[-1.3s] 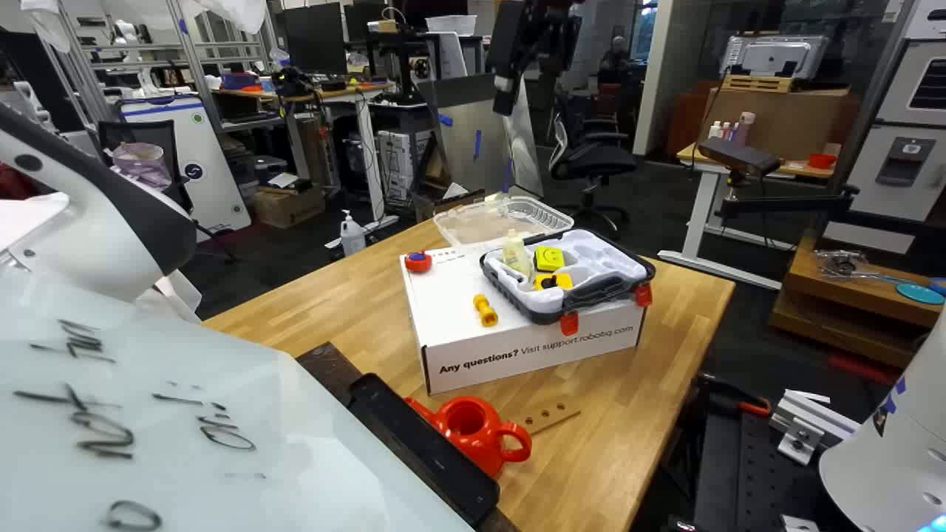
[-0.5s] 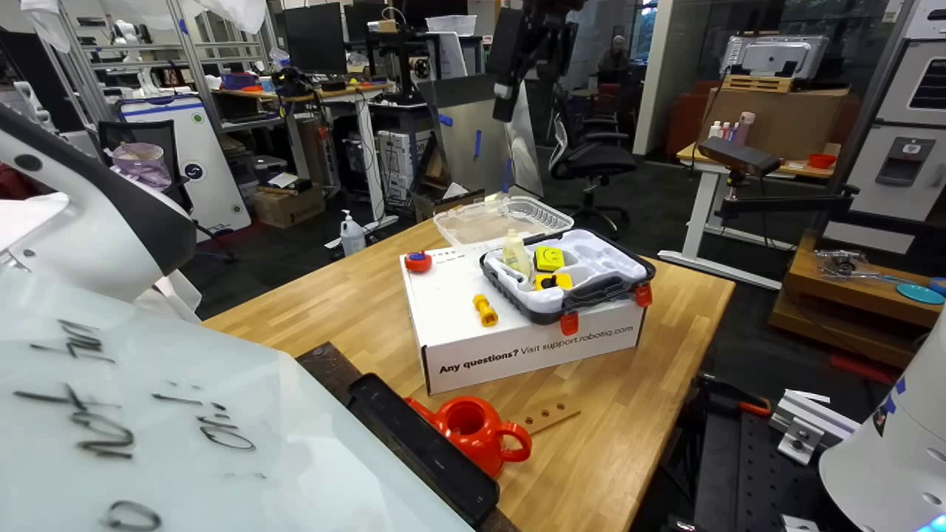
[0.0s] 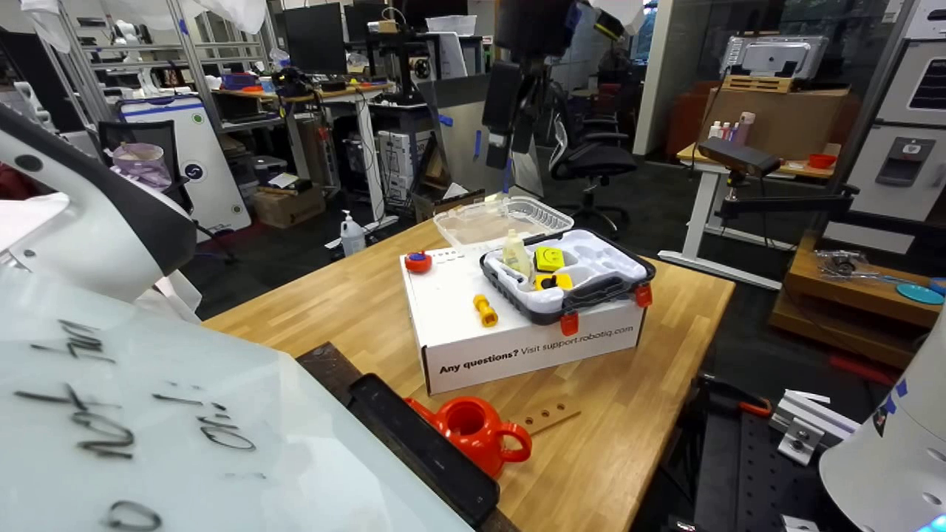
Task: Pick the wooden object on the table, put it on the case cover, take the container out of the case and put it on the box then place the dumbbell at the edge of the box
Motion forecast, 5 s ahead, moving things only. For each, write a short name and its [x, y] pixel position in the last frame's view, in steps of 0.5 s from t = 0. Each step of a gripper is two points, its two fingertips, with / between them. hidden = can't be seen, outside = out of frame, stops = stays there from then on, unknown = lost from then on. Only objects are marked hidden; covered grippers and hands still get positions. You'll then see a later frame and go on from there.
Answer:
gripper: [517, 150]/[497, 166] [516, 153]/[497, 169] [517, 192]/[507, 212] [540, 263]/[552, 290] [541, 265]/[552, 291] [544, 320]/[559, 348] [549, 337]/[569, 366] [538, 333]/[558, 364] [552, 369]/[568, 404] [551, 388]/[565, 424] [550, 388]/[565, 424]

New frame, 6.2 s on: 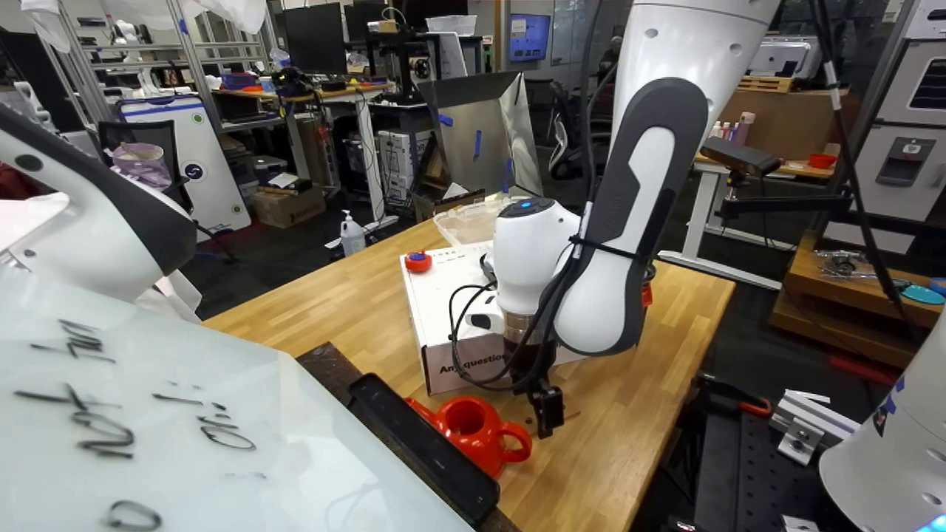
wooden plank with holes: [544, 417] [544, 417] [544, 417] [542, 417] [542, 415] [537, 403] [531, 381] [528, 361] [524, 336] [523, 328] [523, 328]
gripper: [518, 393]/[543, 432] [521, 400]/[548, 438] [522, 404]/[548, 440] [523, 412]/[535, 430] [523, 412]/[535, 430] [516, 397]/[526, 415] [512, 379]/[521, 399] [508, 362]/[512, 381] [508, 324]/[507, 340] [509, 315]/[505, 331] [511, 315]/[506, 330]

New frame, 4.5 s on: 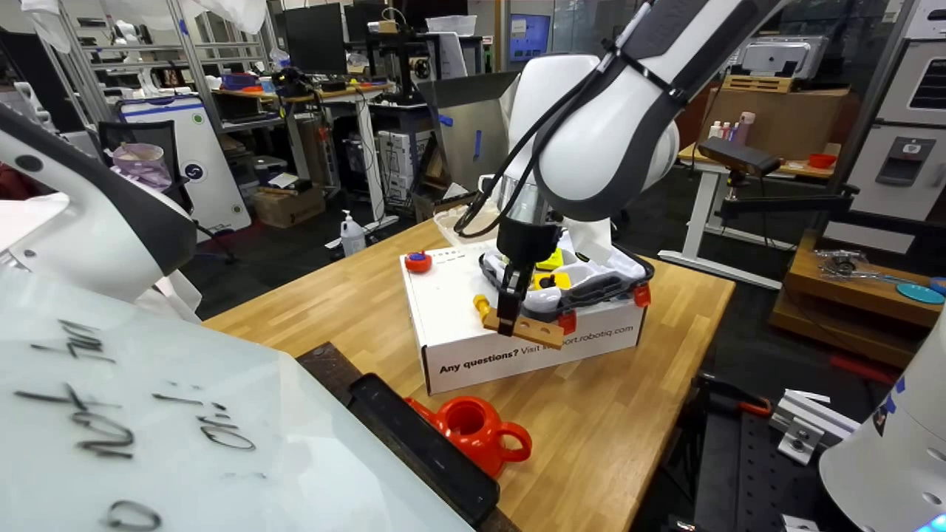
wooden plank with holes: [523, 328] [523, 328] [513, 284] [498, 231] [497, 210] [497, 209] [498, 199] [499, 170] [497, 168] [494, 174] [491, 180]
gripper: [510, 315]/[505, 331] [511, 315]/[506, 330] [503, 276]/[497, 291] [489, 207]/[479, 218] [490, 195]/[479, 205] [490, 194]/[479, 204] [492, 185]/[480, 195] [497, 150]/[486, 160] [489, 152]/[478, 161] [489, 152]/[478, 161] [488, 166]/[476, 174]

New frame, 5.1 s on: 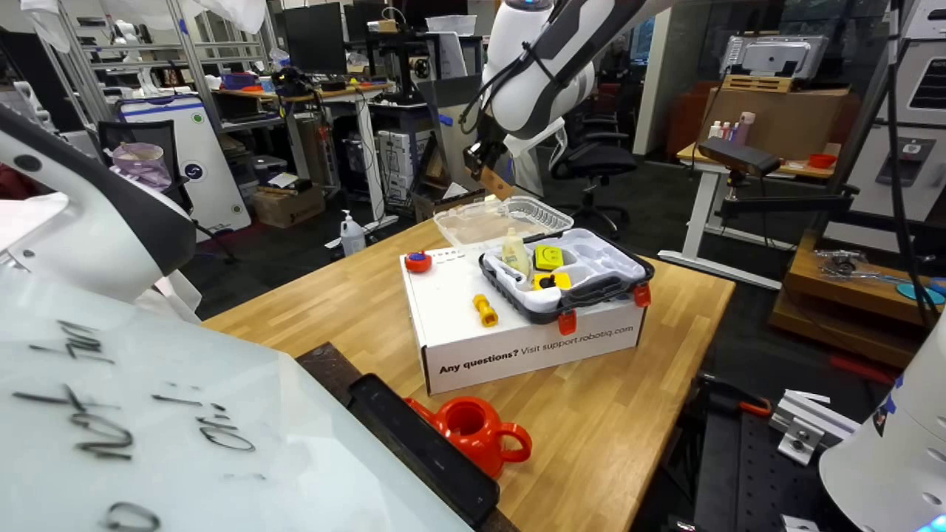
wooden plank with holes: [491, 180] [480, 202] [480, 214] [480, 221] [478, 226] [476, 230] [477, 235] stops
gripper: [487, 169]/[475, 177] [477, 192]/[465, 200] [479, 202]/[468, 210] [478, 211]/[467, 220] [473, 215]/[463, 223] [475, 221]/[464, 229] [479, 220]/[463, 232] [486, 207]/[463, 225] [489, 209]/[466, 227] [491, 208]/[468, 227] [493, 215]/[471, 234]

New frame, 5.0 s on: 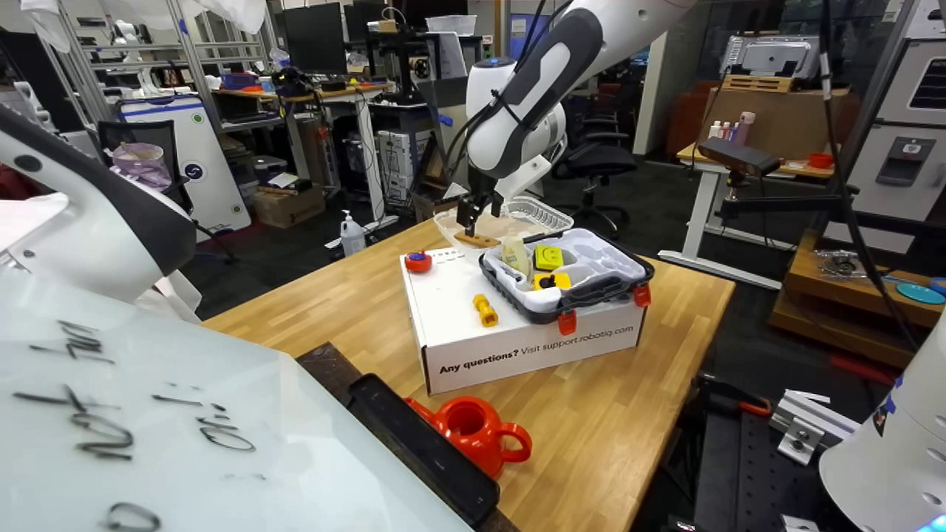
gripper: [493, 215]/[471, 234] [499, 203]/[476, 222] [505, 206]/[484, 225] [505, 206]/[484, 225] [505, 210]/[485, 230] [510, 223]/[493, 244] [518, 219]/[504, 240] [521, 220]/[507, 242] [521, 225]/[507, 247] [518, 231]/[506, 250] [515, 243]/[510, 251]

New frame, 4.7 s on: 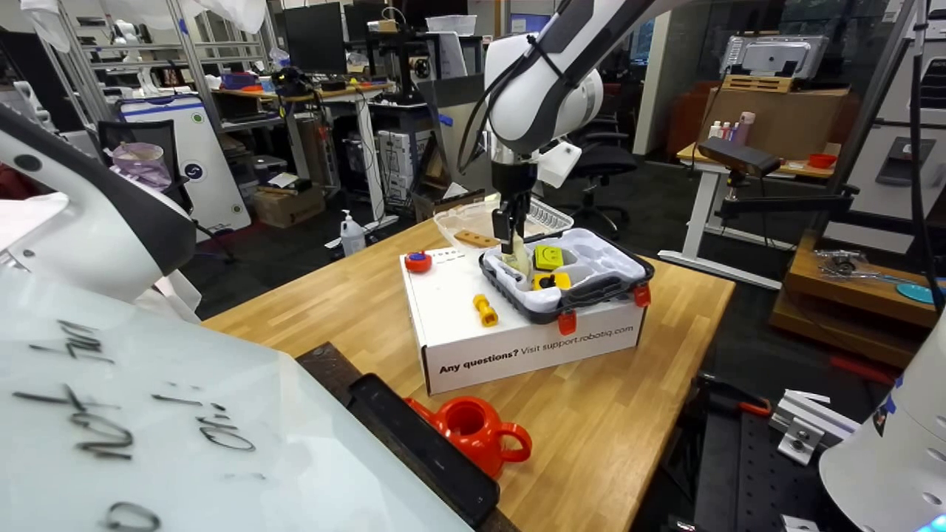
pale yellow plastic bottle: [516, 257] [517, 259] [498, 251] [478, 244] [455, 244] [434, 262] [432, 271] [436, 272] [446, 273] [455, 273] [457, 273]
gripper: [517, 236]/[508, 251] [515, 242]/[510, 250] [508, 232]/[503, 239] [485, 209]/[480, 217] [451, 230]/[446, 238] [434, 252]/[430, 260] [432, 254]/[427, 265] [436, 237]/[424, 259] [438, 222]/[425, 244] [454, 221]/[443, 243] [462, 233]/[452, 256]

